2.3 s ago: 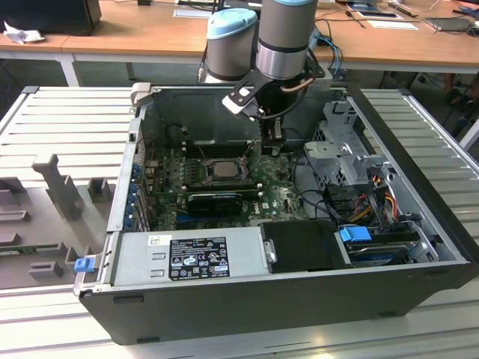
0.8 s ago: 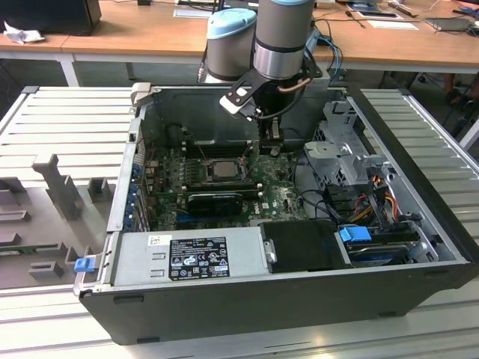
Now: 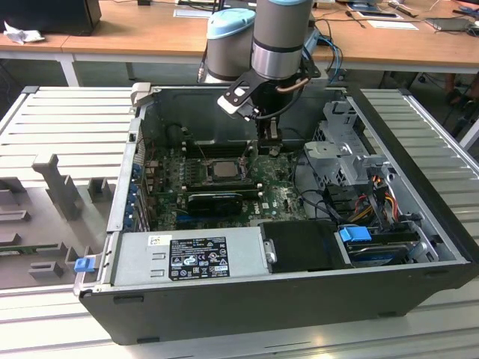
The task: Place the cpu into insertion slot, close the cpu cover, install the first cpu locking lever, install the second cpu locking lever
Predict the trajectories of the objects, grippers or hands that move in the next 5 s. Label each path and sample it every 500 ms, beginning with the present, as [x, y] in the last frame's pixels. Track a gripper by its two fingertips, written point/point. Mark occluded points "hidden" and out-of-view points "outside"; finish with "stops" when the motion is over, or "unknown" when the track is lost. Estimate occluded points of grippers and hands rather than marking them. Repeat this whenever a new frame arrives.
gripper: [262, 155]/[262, 154] [261, 155]/[261, 155] [261, 155]/[261, 155] [260, 155]/[260, 155] [259, 155]/[259, 155] [258, 155]/[258, 155] [258, 155]/[258, 155] [257, 155]/[257, 155] [256, 155]/[256, 155] stops

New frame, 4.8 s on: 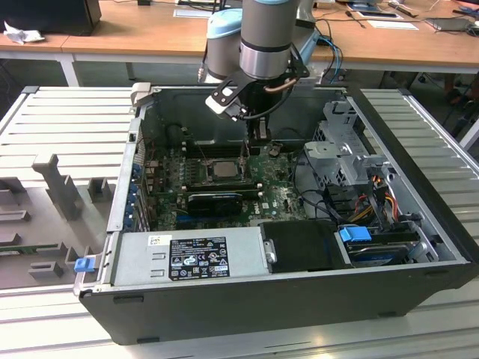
metal CPU socket cover: [242, 156] [232, 164] [226, 169] stops
gripper: [253, 155]/[253, 155] [251, 155]/[251, 155] [249, 155]/[249, 155] [247, 156]/[247, 156] [238, 160]/[238, 160] [231, 161]/[231, 161] [226, 161]/[226, 161] [225, 160]/[225, 160] stops

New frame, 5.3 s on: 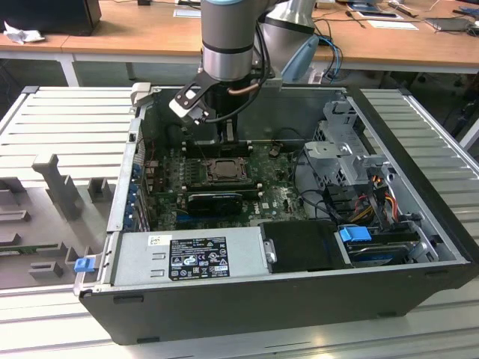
gripper: [226, 157]/[226, 157] [226, 156]/[226, 156] [226, 153]/[226, 153] [226, 149]/[226, 149] stops

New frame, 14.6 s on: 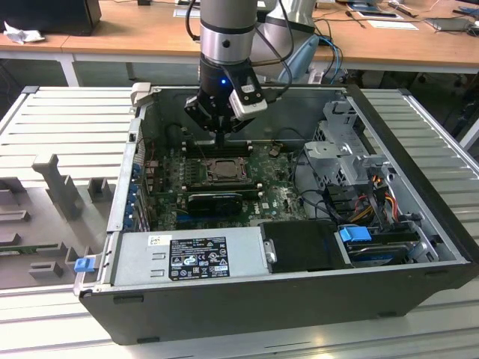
gripper: [220, 147]/[219, 147] [219, 147]/[219, 147] [218, 147]/[218, 147] [217, 147]/[217, 147] [216, 147]/[215, 147] [214, 148]/[213, 148] [212, 148]/[212, 148] [212, 148]/[211, 148] [211, 148]/[211, 148] [210, 148]/[210, 148] [206, 148]/[206, 148]

